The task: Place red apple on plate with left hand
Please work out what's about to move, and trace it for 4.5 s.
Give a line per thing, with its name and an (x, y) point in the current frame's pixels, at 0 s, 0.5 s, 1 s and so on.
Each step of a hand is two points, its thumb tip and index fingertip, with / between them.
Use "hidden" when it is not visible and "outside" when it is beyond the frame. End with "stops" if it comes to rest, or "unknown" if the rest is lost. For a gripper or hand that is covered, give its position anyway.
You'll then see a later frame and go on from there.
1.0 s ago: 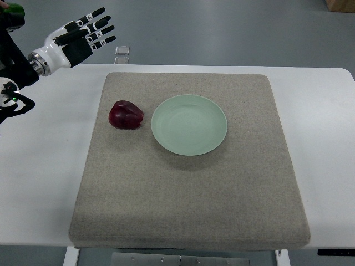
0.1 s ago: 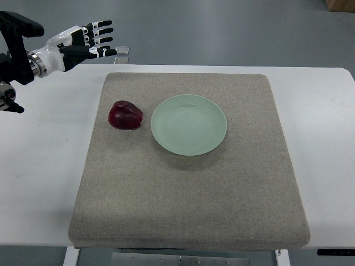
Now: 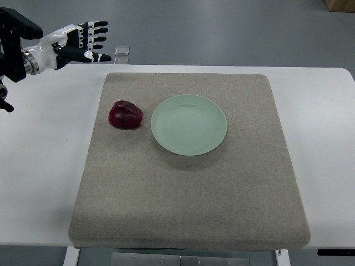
dark red apple: (125, 115) (125, 115) (125, 115) (125, 116) (122, 115) (127, 94) (175, 112) (178, 118) (179, 120) (181, 122)
black and white robot hand: (111, 58)/(107, 23) (103, 94)/(121, 48) (106, 121)/(135, 84) (109, 133)/(137, 101) (113, 131)/(137, 106) (120, 110)/(143, 85) (165, 128)/(190, 104) (169, 132)/(196, 101) (163, 86)/(173, 41) (136, 41)/(135, 13)

